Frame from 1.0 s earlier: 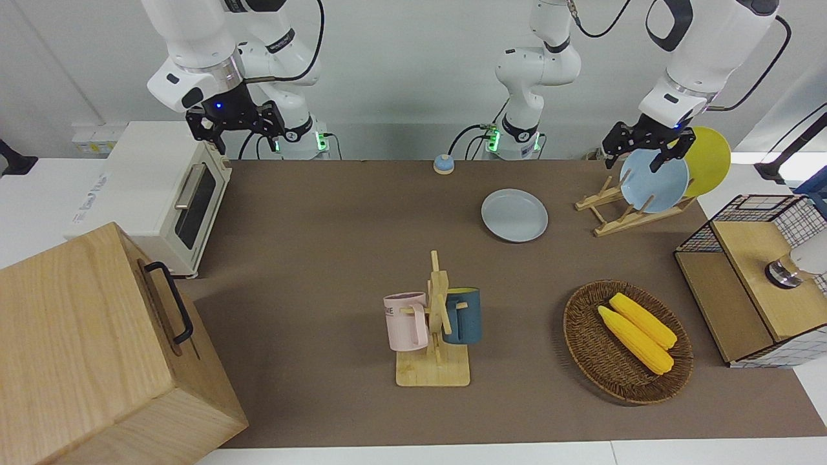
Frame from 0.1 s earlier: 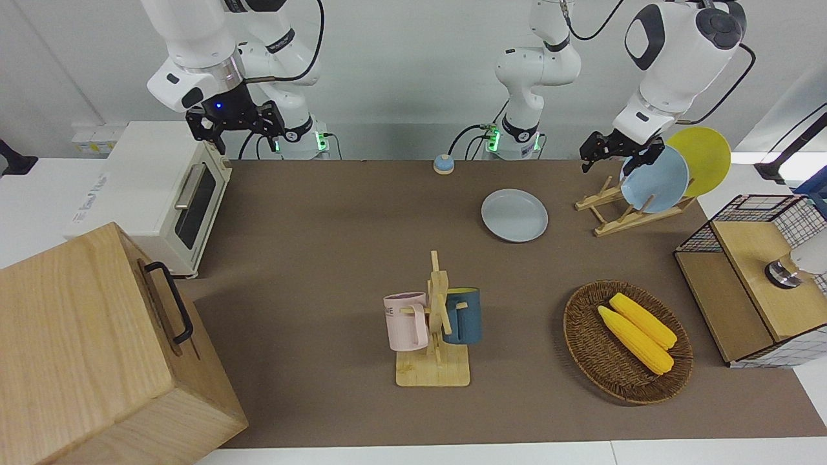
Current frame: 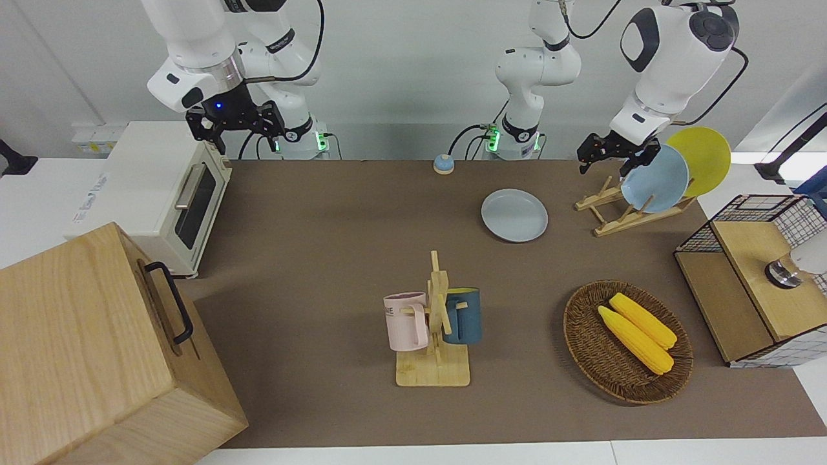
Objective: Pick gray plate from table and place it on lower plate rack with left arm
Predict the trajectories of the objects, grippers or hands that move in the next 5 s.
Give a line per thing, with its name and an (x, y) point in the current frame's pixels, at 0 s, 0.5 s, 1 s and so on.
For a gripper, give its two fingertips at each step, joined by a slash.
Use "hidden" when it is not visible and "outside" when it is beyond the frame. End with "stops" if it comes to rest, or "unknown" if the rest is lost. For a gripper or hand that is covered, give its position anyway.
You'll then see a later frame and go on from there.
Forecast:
gray plate: (514, 214) (514, 214) (515, 214) (516, 215) (518, 216) (519, 217) (525, 213) (541, 198) (571, 185) (601, 171) (626, 167)
right gripper: (581, 173)/(622, 177) (554, 198)/(589, 199) (539, 210)/(571, 211) (541, 212)/(561, 214) (544, 215)/(551, 217) (545, 216)/(550, 217) (555, 210)/(559, 212) (575, 193)/(579, 195) (605, 176)/(609, 178) (635, 159)/(639, 161) (658, 152)/(662, 152)

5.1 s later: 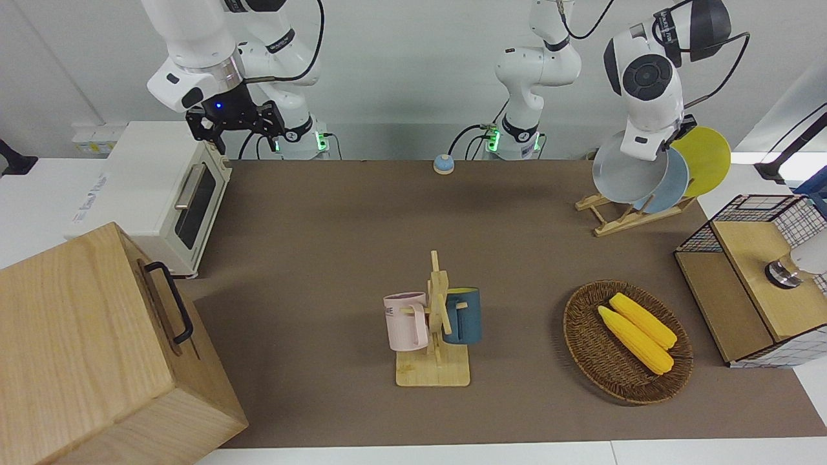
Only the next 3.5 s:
gray plate: (629, 167) (632, 179) (623, 190) (618, 198) stops
right gripper: (660, 151)/(664, 151) (659, 160)/(663, 158) (645, 169)/(649, 168) (636, 177)/(643, 174) (628, 181)/(647, 171) (611, 182)/(638, 174) (594, 183)/(629, 178) (578, 185)/(620, 182)

